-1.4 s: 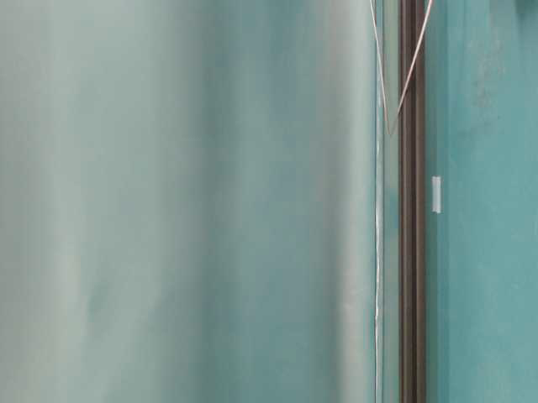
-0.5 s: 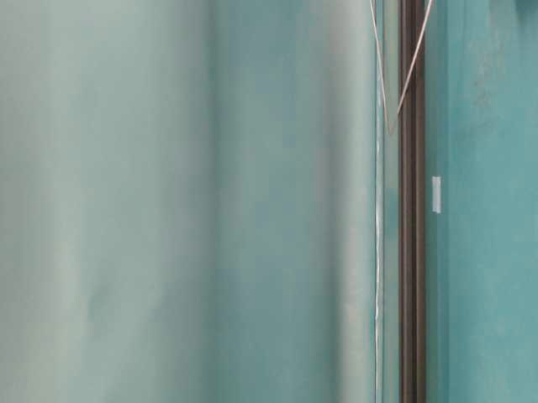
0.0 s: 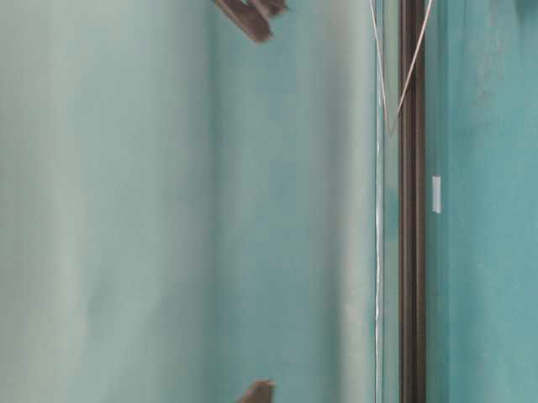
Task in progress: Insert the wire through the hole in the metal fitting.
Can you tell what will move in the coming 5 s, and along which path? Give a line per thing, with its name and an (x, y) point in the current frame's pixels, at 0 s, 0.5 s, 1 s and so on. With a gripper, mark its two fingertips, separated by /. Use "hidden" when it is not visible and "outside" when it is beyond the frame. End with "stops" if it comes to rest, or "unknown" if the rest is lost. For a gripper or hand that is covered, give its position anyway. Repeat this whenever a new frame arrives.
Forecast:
right gripper: (265, 39)/(280, 12) (341, 54)/(365, 29) (418, 69)/(450, 46) (483, 79)/(516, 58) (523, 82)/(536, 62) (536, 85)/(536, 65) (536, 89)/(536, 68) (536, 91)/(536, 70) outside outside (533, 88)/(536, 85)
left gripper: (266, 384)/(279, 401) (293, 389)/(309, 401) (320, 395)/(340, 401) (335, 398)/(357, 401) (335, 398)/(357, 401) outside outside outside outside outside outside

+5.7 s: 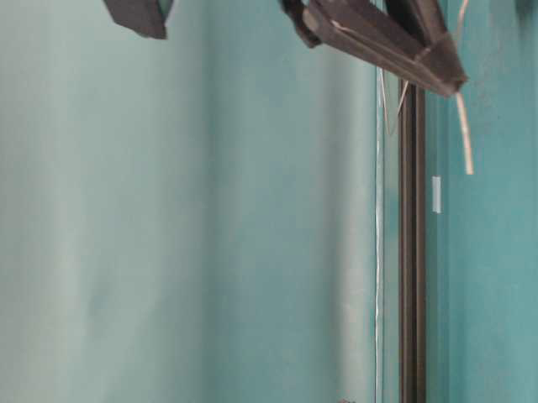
white wire: (456, 82) (427, 78) (398, 74) (397, 72) (425, 76) (410, 76) stops
right gripper: (451, 92)/(459, 85) (421, 79)/(431, 72) (392, 66)/(403, 59) (389, 58)/(402, 50) outside outside outside outside outside outside outside
left gripper: (346, 401)/(368, 401) (336, 401)/(357, 401) (325, 400)/(345, 401) (317, 400)/(336, 401) outside outside (487, 384)/(533, 401) (471, 392)/(518, 401) (487, 399)/(534, 401) outside outside

